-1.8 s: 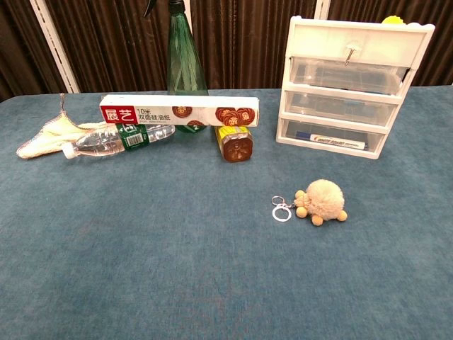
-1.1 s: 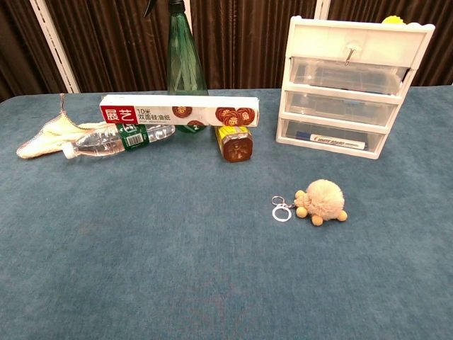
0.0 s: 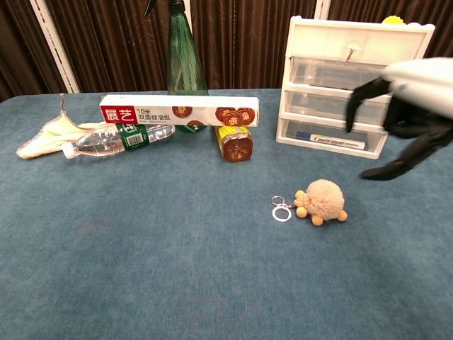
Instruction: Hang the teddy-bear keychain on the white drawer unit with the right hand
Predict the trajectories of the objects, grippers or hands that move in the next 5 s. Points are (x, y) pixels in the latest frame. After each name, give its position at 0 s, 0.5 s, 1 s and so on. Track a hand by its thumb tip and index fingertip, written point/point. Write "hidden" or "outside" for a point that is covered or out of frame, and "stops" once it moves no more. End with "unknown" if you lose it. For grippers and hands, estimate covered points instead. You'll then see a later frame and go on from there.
fluffy teddy-bear keychain: (319, 203) (319, 203) (319, 203) (319, 203) (319, 203) (319, 203) (319, 203) (319, 203) (319, 204) (313, 203) (278, 183)
right robot hand: (362, 175)/(348, 131) (270, 211)/(272, 184) (270, 209)/(273, 189) (269, 208)/(274, 195) (272, 210)/(276, 200) (273, 211)/(278, 203) (274, 212)/(280, 203) (274, 214)/(282, 205) (274, 214)/(283, 207) (272, 201)/(280, 195) (267, 154)/(275, 149)

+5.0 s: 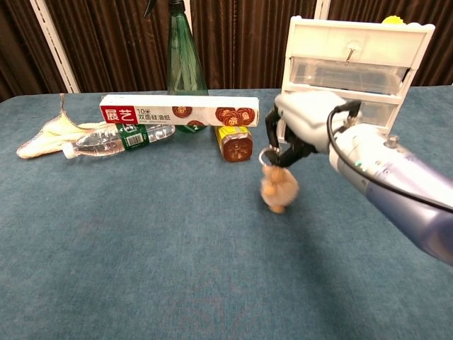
fluffy teddy-bear keychain: (278, 183) (288, 125) (303, 85) (322, 66) (333, 68) (337, 79) (341, 88) (343, 95) (341, 99) (341, 101) (341, 103)
right robot hand: (267, 154)/(275, 149) (282, 91)/(292, 86) (298, 50)/(308, 45) (319, 29)/(329, 25) (334, 32)/(344, 27) (339, 43)/(348, 39) (342, 53)/(351, 49) (341, 62)/(350, 57) (339, 65)/(347, 61) (339, 67)/(348, 63) (338, 72)/(347, 66)

